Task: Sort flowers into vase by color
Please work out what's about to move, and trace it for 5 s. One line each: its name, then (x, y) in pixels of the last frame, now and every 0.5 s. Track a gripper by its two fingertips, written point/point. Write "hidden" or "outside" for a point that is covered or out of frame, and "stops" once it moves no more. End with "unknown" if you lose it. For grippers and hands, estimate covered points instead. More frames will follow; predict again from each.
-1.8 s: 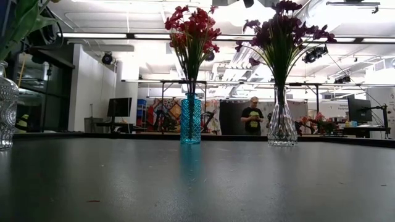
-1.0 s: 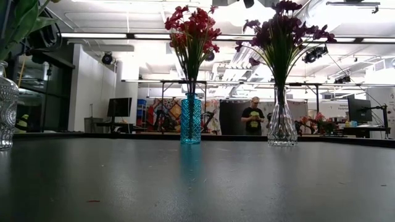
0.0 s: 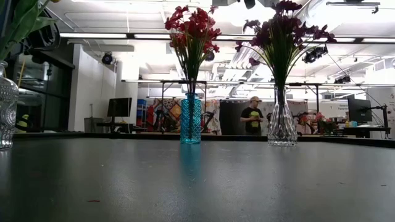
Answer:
right gripper: outside outside outside outside outside (207, 1)/(208, 3) (209, 9)/(210, 12) (206, 7)/(207, 9) (204, 5)/(205, 7) (203, 3)/(203, 6) (202, 3)/(203, 4)

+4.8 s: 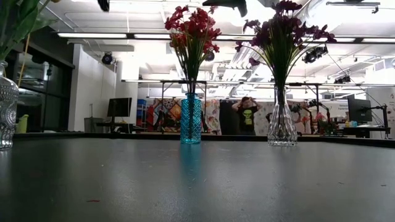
yellow tulips with green leaves: (15, 30) (15, 30) (15, 30) (15, 30) (16, 29) (18, 27) (17, 25) (13, 22) (12, 21) (11, 20) (5, 19)
left gripper: outside (137, 37)/(136, 39) (126, 69)/(125, 71) (116, 94)/(115, 97) (109, 103)/(107, 105) (101, 101)/(99, 104) (97, 96)/(96, 99) (100, 86)/(99, 89) (96, 84)/(95, 88) (93, 83)/(91, 86) (98, 48)/(97, 51)

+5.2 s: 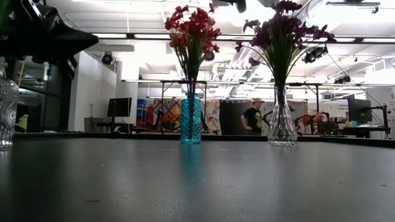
right gripper: outside outside outside outside (268, 38)/(269, 41) (287, 81)/(288, 84) (303, 110)/(304, 113) (303, 84)/(304, 87) (304, 58)/(304, 61) stops

